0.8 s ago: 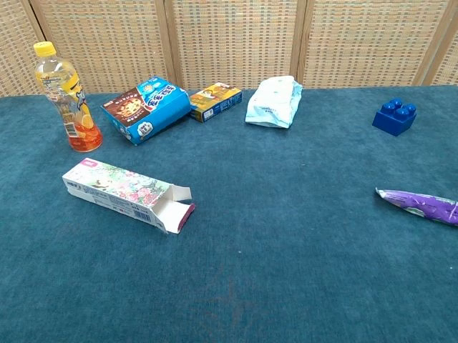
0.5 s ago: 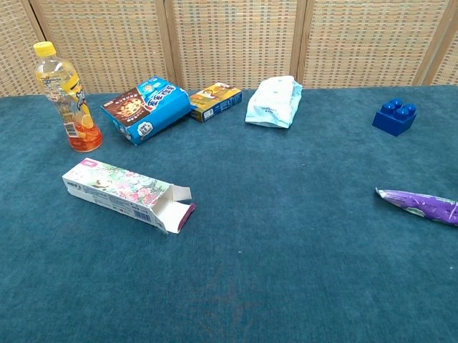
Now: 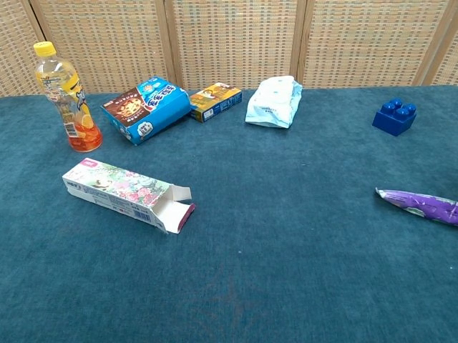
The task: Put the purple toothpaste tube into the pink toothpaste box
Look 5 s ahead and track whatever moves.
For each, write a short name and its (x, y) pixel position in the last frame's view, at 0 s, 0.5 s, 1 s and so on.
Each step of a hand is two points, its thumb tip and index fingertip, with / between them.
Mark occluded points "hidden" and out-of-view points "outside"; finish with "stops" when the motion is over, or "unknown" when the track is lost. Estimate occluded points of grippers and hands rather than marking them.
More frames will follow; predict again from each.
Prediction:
purple toothpaste tube: (428, 207) (428, 207) (428, 207) (428, 207) (427, 199) (428, 184) (434, 164) (442, 157) (452, 152) (453, 142) (447, 82)
pink floral toothpaste box: (125, 194) (125, 194) (125, 194) (125, 194) (125, 194) (125, 194) (125, 194) (125, 194) (125, 194) (127, 186) (174, 150)
left robot hand: outside outside outside outside outside outside outside (62, 189)/(131, 135) (94, 212)/(162, 164) (120, 201)/(155, 164) (172, 166)/(193, 124)
right robot hand: outside outside (434, 214)/(429, 180) (435, 221)/(432, 192) (436, 213)/(436, 189) (441, 197)/(441, 174) (452, 176)/(448, 152) (457, 166)/(457, 139) outside outside outside

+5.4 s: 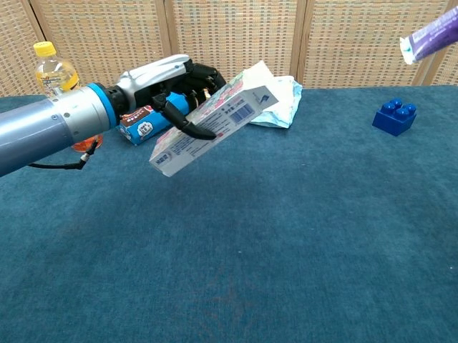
purple toothpaste tube: (442, 31) (424, 8) (414, 15) (407, 22) (392, 25) (384, 27) hidden hidden hidden hidden hidden
pink floral toothpaste box: (214, 120) (272, 112) (303, 105) (320, 96) (337, 82) (351, 73) (343, 78) (278, 103) (215, 150) (183, 183) (185, 189)
left robot hand: (215, 136)/(225, 89) (273, 128)/(279, 78) (303, 123)/(307, 73) (319, 115)/(321, 63) (336, 103)/(334, 49) (351, 94)/(345, 39) (340, 100)/(339, 43) (271, 124)/(287, 72) (207, 168)/(231, 124) (167, 181)/(199, 130) (157, 160)/(197, 92)

